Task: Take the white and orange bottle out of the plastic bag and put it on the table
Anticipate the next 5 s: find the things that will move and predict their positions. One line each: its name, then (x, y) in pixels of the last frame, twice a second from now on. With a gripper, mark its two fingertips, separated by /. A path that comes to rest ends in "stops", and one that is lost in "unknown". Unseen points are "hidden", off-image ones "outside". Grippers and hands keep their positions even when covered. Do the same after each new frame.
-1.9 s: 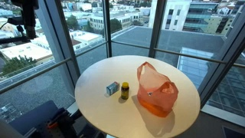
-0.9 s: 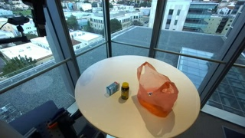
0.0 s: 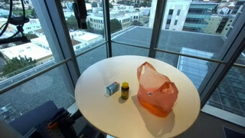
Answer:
gripper: (85, 29)/(82, 29) (108, 32)/(105, 29) (128, 40)/(123, 37) (136, 55)/(129, 50) (139, 60)/(132, 55) (139, 60)/(133, 55) (145, 65)/(138, 60) (153, 73)/(146, 66) (159, 78)/(153, 70) (161, 85)/(155, 77) (158, 91)/(152, 82)

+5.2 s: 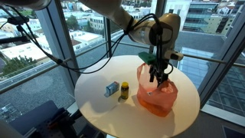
gripper: (158, 91)/(152, 83) (157, 92)/(150, 84) (160, 95)/(149, 87) (166, 96)/(152, 88) (164, 96)/(150, 88) (166, 97)/(151, 90) (169, 102)/(153, 95) (168, 101)/(152, 95) (167, 100)/(152, 95) (166, 102)/(152, 94) (160, 101)/(151, 91)

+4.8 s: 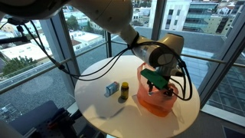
gripper: (162, 102)/(151, 92) (160, 101)/(153, 90) (159, 101)/(152, 91) (160, 103)/(155, 92) (157, 103)/(155, 92) (157, 102)/(157, 92) (158, 101)/(159, 91) (158, 102)/(160, 91) (158, 104)/(162, 93) (157, 106)/(161, 96) (155, 106)/(159, 96)

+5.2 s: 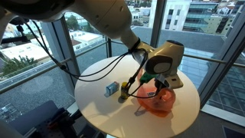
white and orange bottle: hidden hidden (155, 98) (156, 97) (157, 96) (156, 94) (152, 92) (147, 90) (145, 89) (140, 87) (131, 83)
gripper: (155, 106)/(159, 97) (157, 107)/(161, 97) (158, 106)/(160, 100) (158, 106)/(160, 99) (160, 103)/(161, 96) (158, 100)/(158, 93) (153, 98)/(153, 90) (148, 96)/(147, 87) (147, 95)/(146, 87) (143, 95)/(141, 87) (131, 89)/(129, 82)

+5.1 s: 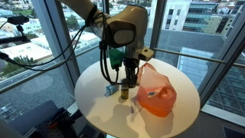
white and orange bottle: (129, 83) (121, 80) (116, 79) (113, 78) (106, 75) (104, 76) (107, 80) (107, 81) stops
gripper: (130, 88)/(128, 81) (122, 84)/(118, 77) (118, 84)/(113, 77) (116, 83)/(111, 77) (109, 76)/(104, 72) (107, 78)/(102, 74) (109, 82)/(104, 78) (111, 85)/(104, 79) (110, 78)/(102, 72) (111, 66)/(102, 60) (115, 55)/(104, 50)

